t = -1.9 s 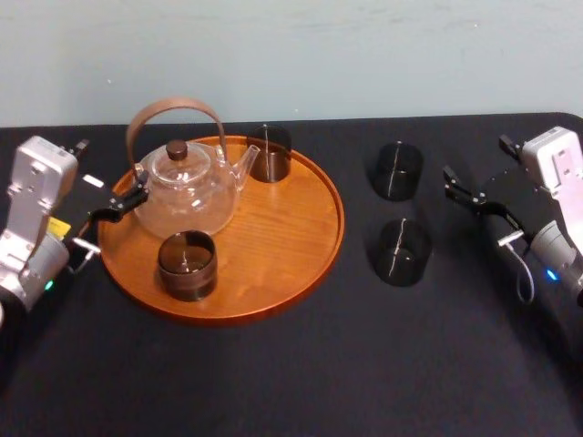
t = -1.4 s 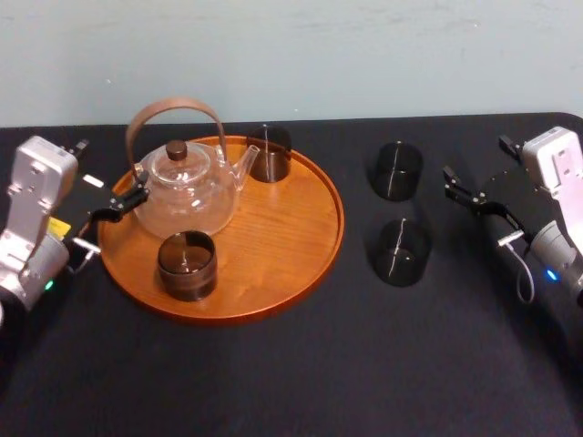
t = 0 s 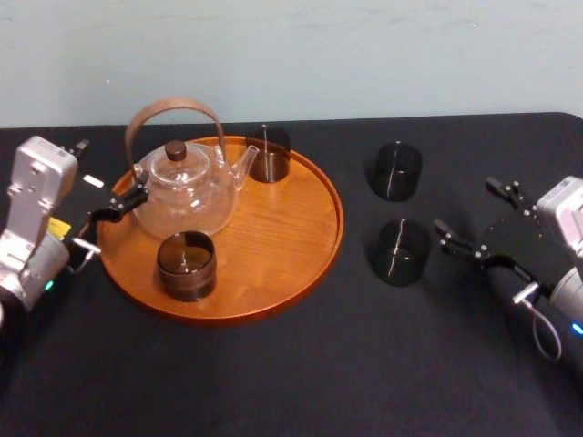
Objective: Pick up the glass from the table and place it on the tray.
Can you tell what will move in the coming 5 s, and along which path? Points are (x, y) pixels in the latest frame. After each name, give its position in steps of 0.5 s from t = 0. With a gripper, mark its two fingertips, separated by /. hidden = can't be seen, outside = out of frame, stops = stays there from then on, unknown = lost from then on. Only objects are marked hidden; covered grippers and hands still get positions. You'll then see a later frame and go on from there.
smoky dark glass cup: (402, 252) (402, 252) (402, 252) (402, 252) (402, 252) (402, 251) (403, 249) (403, 249) (403, 249) (374, 236) (339, 220)
robot's right gripper: (442, 223)/(490, 187) (414, 251)/(459, 213) (398, 265)/(440, 227) (399, 268)/(441, 232) (394, 274)/(435, 240) (388, 267)/(428, 233) (379, 261)/(418, 228) (380, 262)/(419, 229) (381, 260)/(418, 229) (369, 255)/(404, 224) (330, 224)/(366, 190)

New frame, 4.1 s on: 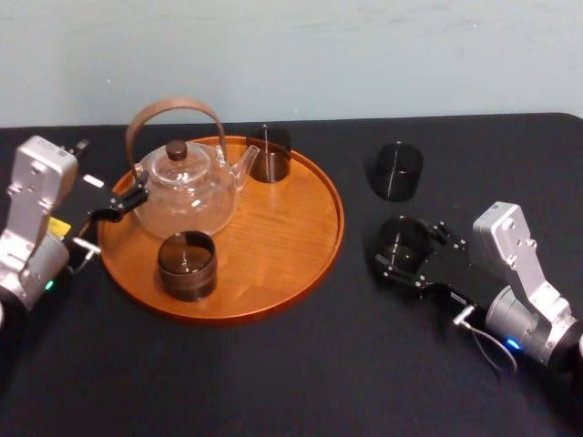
smoky dark glass cup: (403, 249) (367, 232) (332, 216) (300, 210) (276, 219) (268, 229) (261, 238) (255, 245) (251, 250) stops
robot's right gripper: (381, 260)/(418, 229) (363, 249)/(399, 218) (319, 221)/(355, 186) (278, 224)/(313, 187) (255, 234)/(288, 196) (246, 244)/(278, 206) (243, 252)/(275, 214) (235, 260)/(266, 221) (231, 265)/(262, 227) (234, 266)/(265, 228) (235, 268)/(267, 230)

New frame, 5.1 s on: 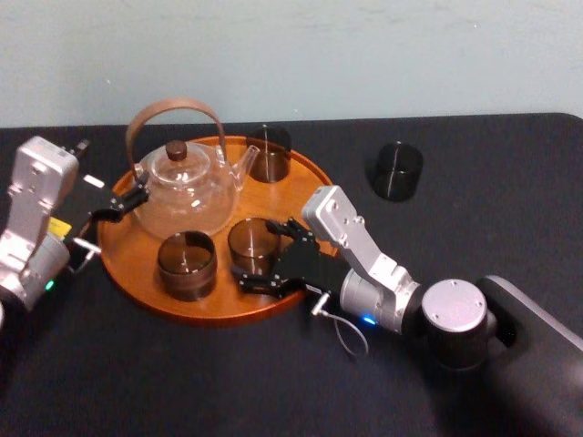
robot's right gripper: (235, 270)/(269, 230) (236, 270)/(270, 229) (250, 275)/(284, 235) (279, 294)/(314, 252) (345, 280)/(383, 242) (376, 267)/(416, 234) (399, 244)/(442, 216) (404, 209)/(448, 184) (401, 197)/(444, 175) (395, 189)/(437, 168) (380, 188)/(421, 166)

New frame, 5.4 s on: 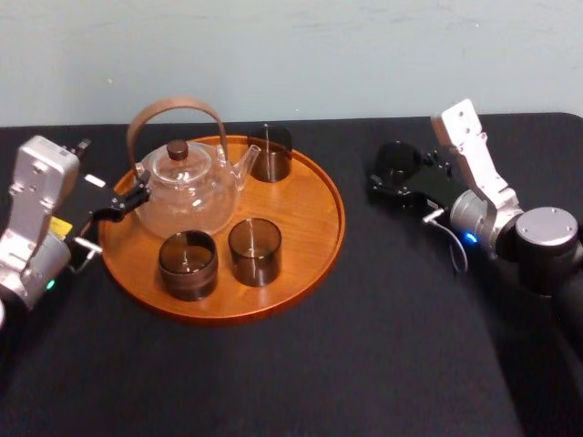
smoky dark glass cup: (397, 171) (396, 170) (395, 168) (396, 170) (397, 176) (399, 181) (392, 180) (372, 170) (350, 164) (322, 165) (303, 178)
robot's right gripper: (375, 181)/(415, 159) (371, 177)/(411, 155) (373, 176)/(410, 155) (372, 178)/(409, 157) (370, 181)/(407, 158) (372, 191)/(409, 166) (374, 194)/(411, 168) (358, 181)/(396, 153) (322, 178)/(358, 147) (299, 180)/(333, 149) (280, 193)/(314, 161)

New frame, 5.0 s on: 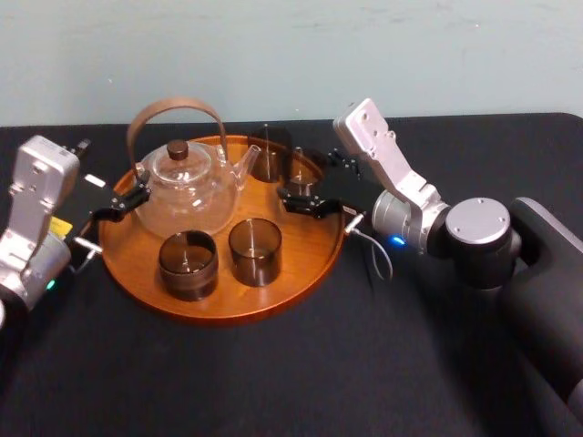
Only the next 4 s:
smoky dark glass cup: (303, 178) (298, 188) (296, 194) (297, 200) stops
robot's right gripper: (280, 193)/(314, 161) (277, 203)/(310, 171) (275, 208)/(308, 177) (275, 210)/(308, 177) (277, 213)/(312, 180) (294, 232)/(328, 199) (312, 239)/(348, 205) (368, 217)/(408, 186) (411, 193)/(456, 166)

